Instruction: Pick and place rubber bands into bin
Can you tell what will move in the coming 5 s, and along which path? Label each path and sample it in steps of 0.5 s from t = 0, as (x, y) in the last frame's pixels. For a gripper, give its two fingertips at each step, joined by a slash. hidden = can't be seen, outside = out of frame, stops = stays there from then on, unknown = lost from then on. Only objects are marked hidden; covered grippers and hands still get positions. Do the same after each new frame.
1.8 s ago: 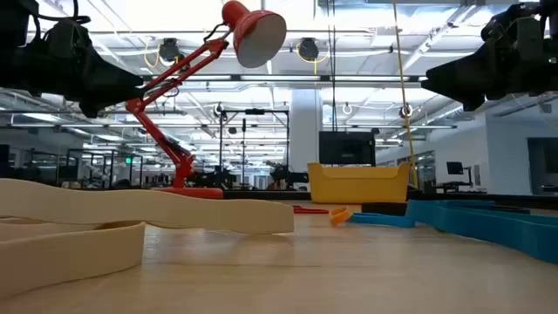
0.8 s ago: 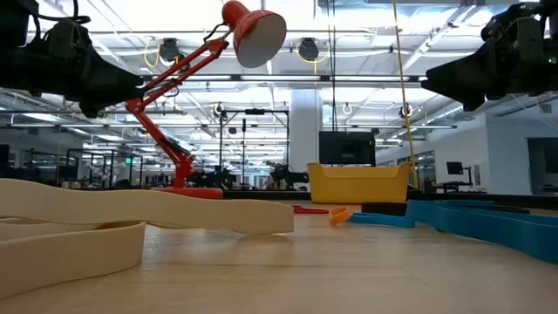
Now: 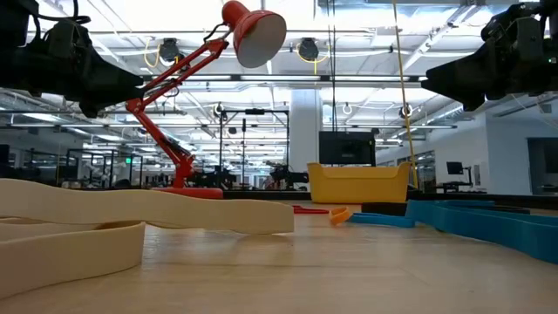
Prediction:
large blue rubber band: (459, 205) (459, 205) (459, 205) (459, 205) (459, 205) (459, 205) (459, 204) (417, 172) (367, 98) (352, 83) (348, 155)
robot's right gripper: (427, 82)/(423, 90) (426, 76)/(422, 84) (428, 91)/(423, 95) (407, 111)/(403, 107) (414, 162)/(404, 158) (428, 207)/(416, 200) (428, 209)/(425, 208) (402, 170)/(402, 170) (346, 15)/(346, 15) (349, 64)/(349, 64) (350, 143)/(350, 143)

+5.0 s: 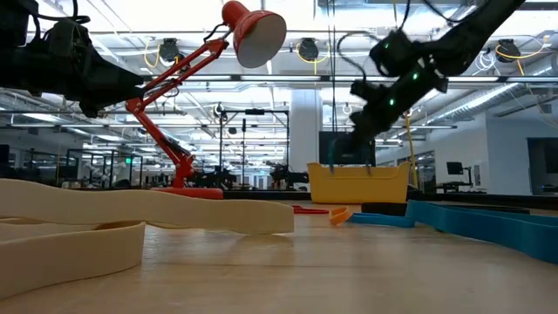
large blue rubber band: (348, 155) (350, 164) (351, 171) hidden hidden hidden hidden hidden hidden hidden hidden
black rubber band: (440, 210) (440, 210) (440, 210) (440, 210) (440, 210) (440, 210) (440, 210) (405, 177) (360, 65) (354, 59) (358, 129)
robot's right gripper: (350, 143)/(350, 143) (351, 164)/(352, 164) (350, 165)/(354, 162) (336, 100)/(342, 100) (355, 104)/(349, 109) (378, 195)/(368, 192) (383, 214)/(378, 212) (363, 160)/(363, 160) (341, 38)/(341, 38) (346, 37)/(346, 37) (350, 117)/(350, 117)

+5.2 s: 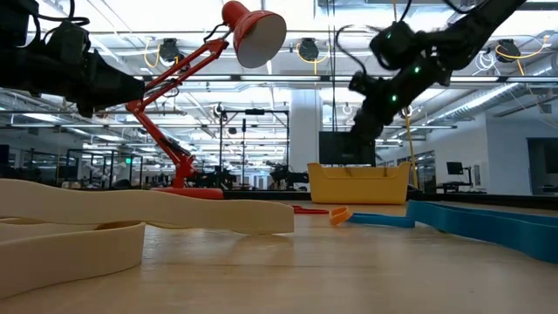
black rubber band: (359, 157) (358, 169) hidden hidden hidden hidden hidden hidden hidden hidden hidden
large blue rubber band: (493, 227) (493, 227) (493, 227) (493, 227) (493, 227) (493, 227) (493, 227) (492, 224) (432, 181) (371, 59) (358, 79)
green rubber band: hidden hidden hidden hidden hidden hidden hidden (424, 222) (421, 221) (385, 215) (385, 215)
robot's right gripper: (350, 137)/(350, 137) (353, 166)/(354, 165) (354, 162)/(357, 157) (345, 92)/(354, 94) (356, 57)/(350, 67) (423, 142)/(400, 145) (430, 211)/(407, 208) (413, 196)/(413, 196) (373, 123)/(373, 123) (358, 25)/(358, 25) outside

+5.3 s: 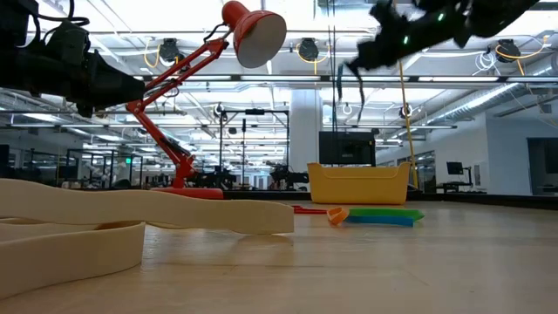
large blue rubber band: (350, 91) (354, 115) (357, 139) (360, 161) (361, 174) (353, 175) stops
green rubber band: (385, 215) (385, 215) (385, 215) (385, 215) (385, 215) (385, 215) (385, 215) (385, 215) (383, 213) (378, 201) (358, 112)
robot's right gripper: (350, 69)/(350, 69) (353, 134)/(353, 134) (364, 162)/(364, 161) (358, 149)/(362, 144) (359, 107)/(367, 103) (346, 91)/(353, 94) (364, 92)/(356, 104) (419, 184)/(391, 186) (428, 222)/(404, 219) (418, 214)/(417, 214) (354, 106)/(354, 106)

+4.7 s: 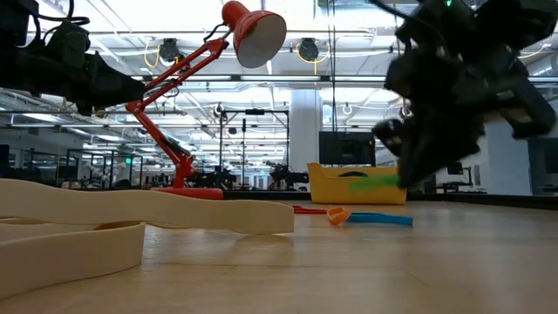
green rubber band: (377, 182) (346, 65) (350, 53) (354, 125) (357, 160) hidden hidden hidden hidden hidden hidden
robot's right gripper: (400, 180)/(400, 180) (350, 67)/(350, 67) (351, 59)/(351, 59) (361, 144)/(361, 144) (366, 168)/(367, 167) (364, 165)/(368, 164) (345, 126)/(350, 127) (347, 102)/(344, 105) (365, 173)/(356, 172) (381, 220)/(370, 216) (384, 231)/(382, 230)

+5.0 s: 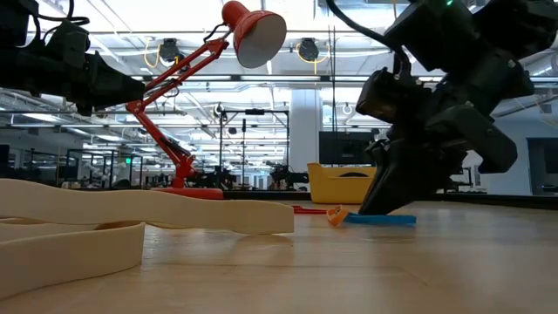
small blue rubber band: (379, 219) (384, 205) (363, 139) (366, 109) (366, 115) (365, 158) (364, 167) hidden hidden hidden hidden
orange rubber band: (337, 215) (347, 216) (354, 217) stops
robot's right gripper: (384, 231)/(382, 230) (379, 197)/(379, 197) (360, 108)/(360, 108) (354, 29)/(354, 29) (363, 127)/(363, 127) (366, 164)/(366, 164) (364, 161)/(366, 161) (347, 131)/(351, 133) (333, 85)/(331, 91) (342, 114)/(333, 115) (345, 192)/(334, 189)

